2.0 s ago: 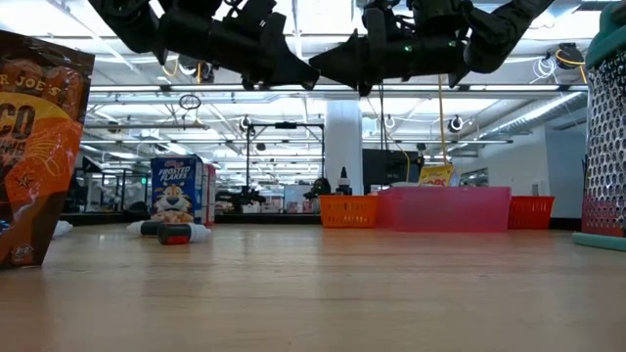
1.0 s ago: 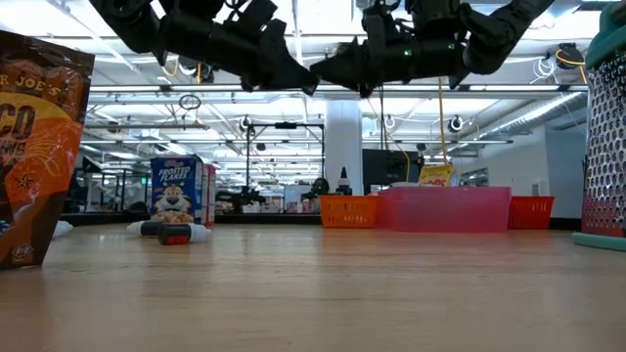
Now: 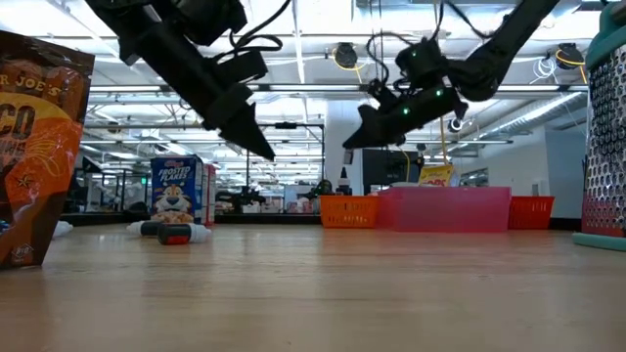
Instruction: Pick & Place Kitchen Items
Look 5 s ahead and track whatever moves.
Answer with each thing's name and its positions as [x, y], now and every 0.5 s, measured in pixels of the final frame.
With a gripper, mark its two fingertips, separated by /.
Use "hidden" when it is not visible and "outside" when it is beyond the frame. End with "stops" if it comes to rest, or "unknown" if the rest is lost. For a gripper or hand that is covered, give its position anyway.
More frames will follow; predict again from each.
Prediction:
small dark dropper bottle: [349, 154] [352, 169] hidden hidden hidden hidden hidden hidden hidden hidden hidden
black bottle with white cap: [147, 228] [147, 228] [147, 228] [147, 228] [147, 228] [154, 222] [172, 209] [201, 182] [267, 108] [293, 74] [295, 74]
robot's left gripper: [270, 154]/[274, 156] [247, 171]/[249, 174] [219, 178]/[221, 180] [169, 190]/[158, 195] [152, 207]/[138, 213] [150, 228]/[134, 236] [149, 230]/[147, 231] [206, 182]/[205, 183] [273, 108]/[274, 109] [294, 76]/[296, 77] [300, 68]/[302, 69]
robot's right gripper: [345, 146]/[347, 147] [346, 162]/[351, 162] [345, 162]/[352, 163] [343, 161]/[350, 162] [343, 161]/[349, 162] [342, 160]/[349, 160] [342, 159]/[348, 160] [329, 147]/[334, 149] [310, 91]/[310, 99] [305, 61]/[305, 70] [299, 58]/[301, 65]

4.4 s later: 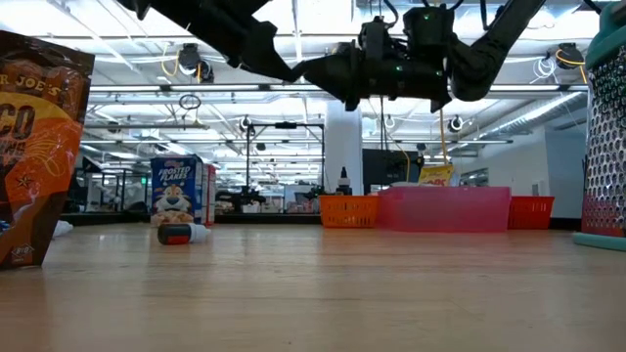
black bottle with white cap: [292, 74] [294, 74] [296, 73] [298, 72] [312, 104] [327, 136] [348, 166] [358, 175] hidden hidden hidden
robot's left gripper: [294, 77]/[295, 78] [299, 69]/[301, 69] [300, 70]/[302, 70] [296, 78]/[299, 79] [284, 93]/[286, 95] [262, 122]/[263, 124] [243, 140]/[245, 142] [186, 164]/[186, 166] [169, 162]/[170, 164] [173, 160]/[183, 150] [176, 204]/[188, 194]
robot's right gripper: [306, 66]/[305, 75] [300, 58]/[301, 65] [300, 62]/[300, 64] [301, 69]/[301, 72] [305, 89]/[306, 91] [326, 136]/[328, 137] [347, 164]/[350, 165] [354, 172]/[358, 172] stops

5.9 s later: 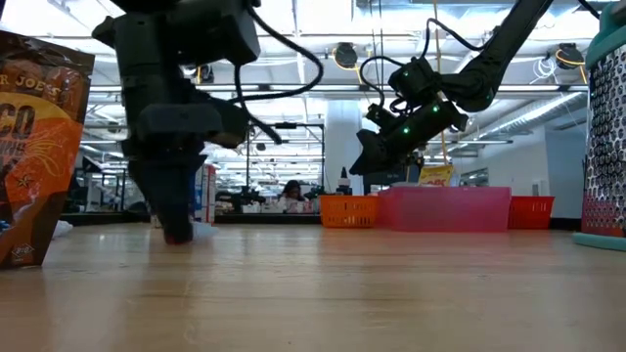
red-labelled bottle with white cap: [189, 233] [225, 195] [262, 156] [298, 118] [308, 111] [309, 111] [311, 110] [314, 107] [315, 107] [320, 120] [338, 150]
robot's left gripper: [182, 238]/[183, 237] [247, 187]/[249, 187] [284, 142]/[286, 142] [300, 122]/[302, 122] [311, 113]/[313, 113] [309, 116]/[312, 116] [313, 114]/[315, 113] [316, 111]/[319, 110] [316, 111]/[318, 110] [309, 117]/[314, 116] [229, 149]/[232, 153]
robot's right gripper: [352, 172]/[359, 173] [340, 161]/[345, 164] [329, 130]/[330, 138] [320, 111]/[320, 119] [317, 98]/[316, 107] [318, 105]/[317, 114] [318, 108]/[317, 117] [316, 96]/[315, 105] [316, 104]/[316, 107] [318, 113]/[318, 116] [339, 159]/[341, 160]

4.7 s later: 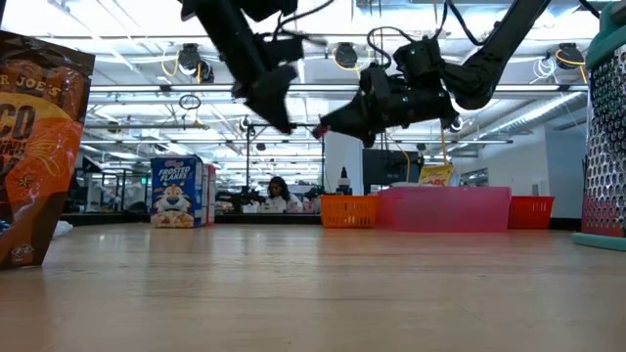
red-labelled bottle with white cap: [324, 128] [348, 164] [359, 180] hidden hidden hidden hidden hidden hidden hidden hidden
small white-capped bottle: [51, 229] [51, 229] [51, 229] [51, 229] [51, 229] [51, 229] [51, 229] [52, 229] [55, 228] [67, 220] [160, 152]
robot's left gripper: [288, 131]/[292, 132] [198, 145]/[200, 151] [151, 136]/[153, 144] [112, 140]/[114, 149] [79, 141]/[88, 145] [44, 181]/[58, 181] [52, 191]/[67, 192] [29, 208]/[54, 216] [26, 236]/[44, 242] [52, 227]/[55, 228] [172, 154]/[174, 153]
robot's right gripper: [323, 123]/[323, 125] [348, 169]/[350, 169] [355, 175]/[359, 175] [353, 176]/[362, 177] [351, 177]/[358, 178] [346, 171]/[354, 173] [345, 170]/[353, 172] [344, 171]/[352, 172] [344, 171]/[352, 172] [344, 170]/[352, 171] [323, 128]/[325, 138]

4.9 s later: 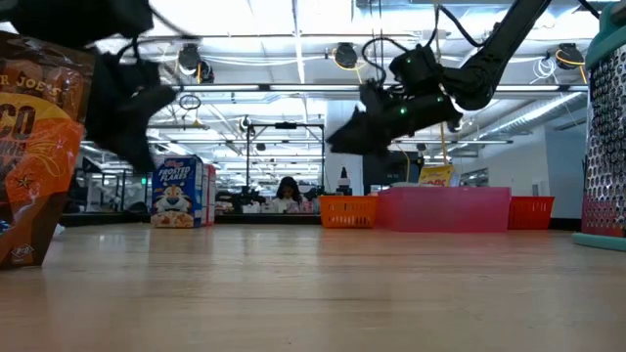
small white-capped bottle: [146, 163] [219, 106] [274, 77] [293, 81] [296, 75] [295, 73] [286, 133] [265, 227] [246, 236] [239, 240] [239, 240]
robot's left gripper: [147, 171]/[150, 171] [245, 95]/[248, 94] [280, 78]/[282, 76] [299, 79]/[301, 77] [300, 74]/[302, 71] [300, 73]/[302, 71] [298, 79]/[303, 73] [296, 88]/[299, 87] [293, 91]/[293, 91] [242, 117]/[230, 111] [245, 175]/[223, 174]
robot's right gripper: [327, 141]/[331, 149] [311, 95]/[310, 107] [304, 71]/[303, 84] [301, 63]/[300, 77] [300, 57]/[298, 69] [299, 60]/[299, 63] [300, 65]/[299, 65] [305, 102]/[305, 102] [313, 120]/[312, 123] [311, 115]/[308, 120] [311, 116]/[309, 122]

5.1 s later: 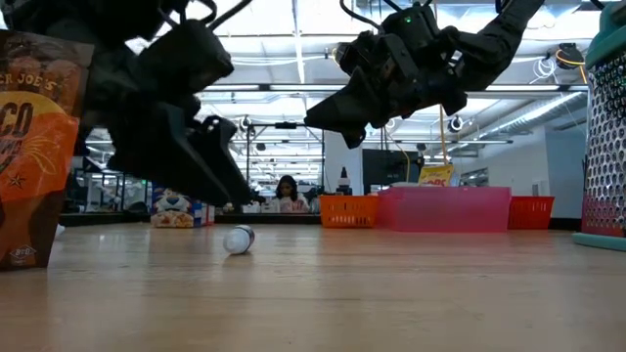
small white-capped bottle: [239, 240] [239, 240] [264, 240] [285, 240] hidden hidden hidden [282, 100] [313, 129] [323, 137] [322, 147]
robot's left gripper: [249, 192]/[225, 195] [252, 207]/[222, 222] [288, 229]/[261, 252] [258, 273]/[252, 276] [244, 247]/[239, 249] [249, 142]/[248, 143] [266, 85]/[269, 85] [298, 94]/[300, 93] [330, 132]/[332, 131] [335, 134]/[337, 132] [332, 146]/[334, 145]
robot's right gripper: [311, 115]/[308, 121] [311, 116]/[309, 122] [312, 118]/[310, 124] [312, 118]/[310, 124] [312, 118]/[310, 123] [308, 107]/[306, 112] [307, 104]/[304, 109] [304, 92]/[302, 97] [303, 100]/[301, 106] [317, 119]/[314, 124] [315, 95]/[311, 101]

